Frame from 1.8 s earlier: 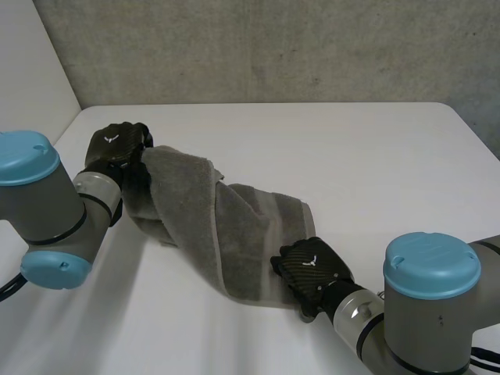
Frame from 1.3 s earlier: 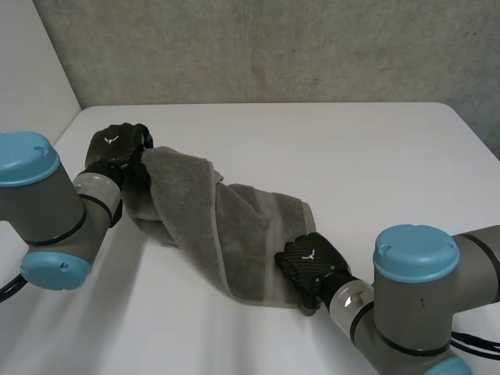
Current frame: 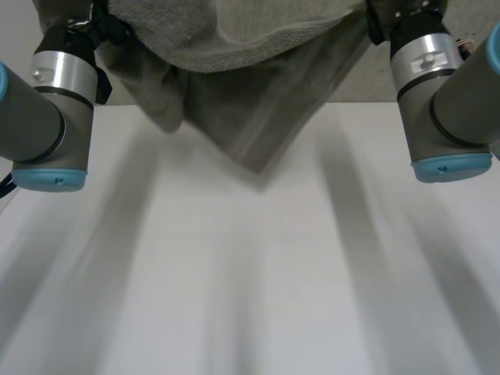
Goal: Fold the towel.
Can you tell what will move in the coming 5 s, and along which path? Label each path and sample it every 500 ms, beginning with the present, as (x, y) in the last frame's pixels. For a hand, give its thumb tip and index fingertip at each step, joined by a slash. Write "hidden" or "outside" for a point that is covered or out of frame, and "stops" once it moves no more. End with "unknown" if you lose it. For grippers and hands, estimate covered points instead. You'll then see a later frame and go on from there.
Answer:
gray towel: (231, 70) (242, 211) (238, 220) (238, 220) (234, 195) (236, 119) (238, 205) (236, 205) (239, 190) (252, 153) (244, 174)
left hand: (131, 37)/(125, 16) (167, 242)/(173, 213) (173, 225)/(205, 161) (189, 237)/(214, 195) (187, 173)/(194, 148) (134, 117)/(127, 91) (133, 251)/(135, 211) (151, 243)/(161, 212) (146, 207)/(160, 181) (113, 122)/(121, 90) (128, 140)/(138, 107)
right hand: (375, 37)/(367, 12) (344, 213)/(329, 191) (346, 227)/(331, 205) (347, 234)/(330, 211) (345, 177)/(331, 155) (362, 121)/(349, 92) (372, 224)/(357, 202) (371, 227)/(355, 205) (388, 195)/(371, 171) (420, 98)/(403, 69) (383, 104)/(367, 79)

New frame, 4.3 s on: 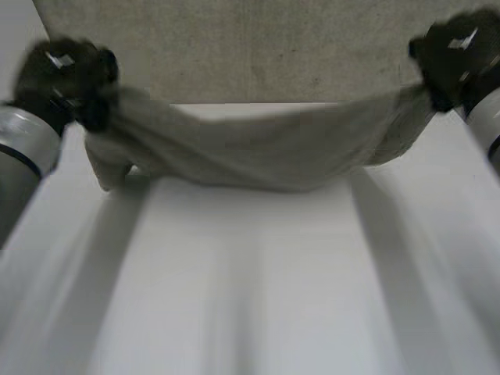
gray towel: (255, 145) (247, 167) (240, 182) (233, 194) (231, 197) stops
left hand: (105, 119)/(113, 86) (123, 127)/(132, 95) (129, 180)/(143, 141) (131, 248)/(151, 198) (135, 233)/(156, 171) (146, 220)/(161, 169) (87, 229)/(99, 170) (125, 235)/(144, 175) (150, 238)/(173, 177) (159, 235)/(180, 176) (136, 237)/(153, 176)
right hand: (437, 100)/(420, 69) (393, 95)/(377, 69) (382, 144)/(367, 120) (381, 210)/(366, 187) (378, 227)/(362, 204) (378, 230)/(361, 206) (378, 231)/(361, 207) (378, 233)/(360, 208) (378, 234)/(360, 210) stops

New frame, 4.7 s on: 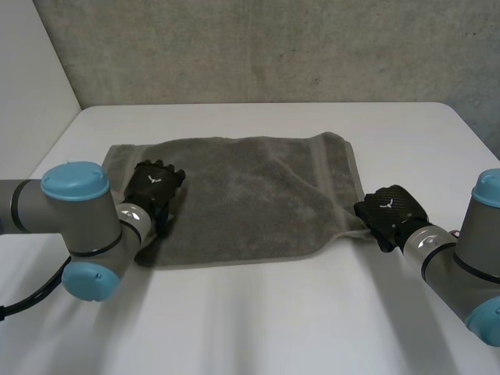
gray towel: (231, 197) (227, 197) (222, 196) (220, 196) (220, 196) (220, 196) (230, 203) (243, 211) (248, 214) (245, 211) (243, 212)
left hand: (162, 234)/(183, 175) (119, 238)/(134, 177) (75, 243)/(85, 179) (62, 248)/(73, 188) (70, 253)/(86, 201) (79, 258)/(99, 215) (66, 244)/(86, 207) (48, 225)/(68, 195) (55, 209)/(71, 176) (98, 197)/(109, 147) (121, 196)/(130, 129)
right hand: (377, 237)/(360, 213) (377, 237)/(360, 213) (376, 237)/(359, 213) (376, 237)/(359, 213) (377, 237)/(359, 213) (377, 237)/(360, 213) (408, 228)/(390, 208) (446, 217)/(427, 200) (451, 204)/(431, 182) (407, 186)/(385, 147) (400, 182)/(382, 128)

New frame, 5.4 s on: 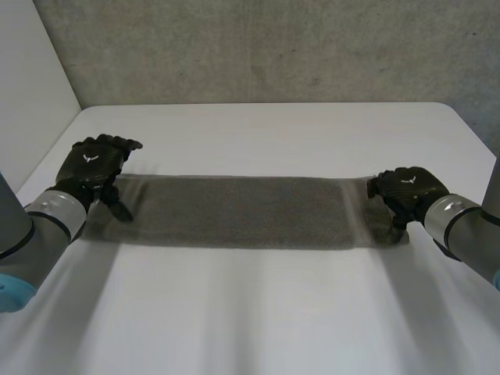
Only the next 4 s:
gray towel: (243, 212) (242, 211) (258, 215) (273, 219) (285, 222) (283, 224) (278, 225) (264, 226) (264, 226)
left hand: (128, 219)/(141, 146) (130, 221)/(141, 148) (143, 208)/(154, 131) (156, 194)/(167, 114) (170, 187)/(181, 103) (184, 202)/(193, 120) (187, 211)/(193, 130) (167, 202)/(169, 122) (221, 220)/(230, 143)
right hand: (395, 239)/(370, 193) (397, 234)/(384, 213) (356, 229)/(331, 193) (314, 223)/(279, 173) (286, 220)/(245, 158) (311, 226)/(285, 162) (314, 234)/(293, 171) (257, 244)/(215, 186) (303, 227)/(281, 159)

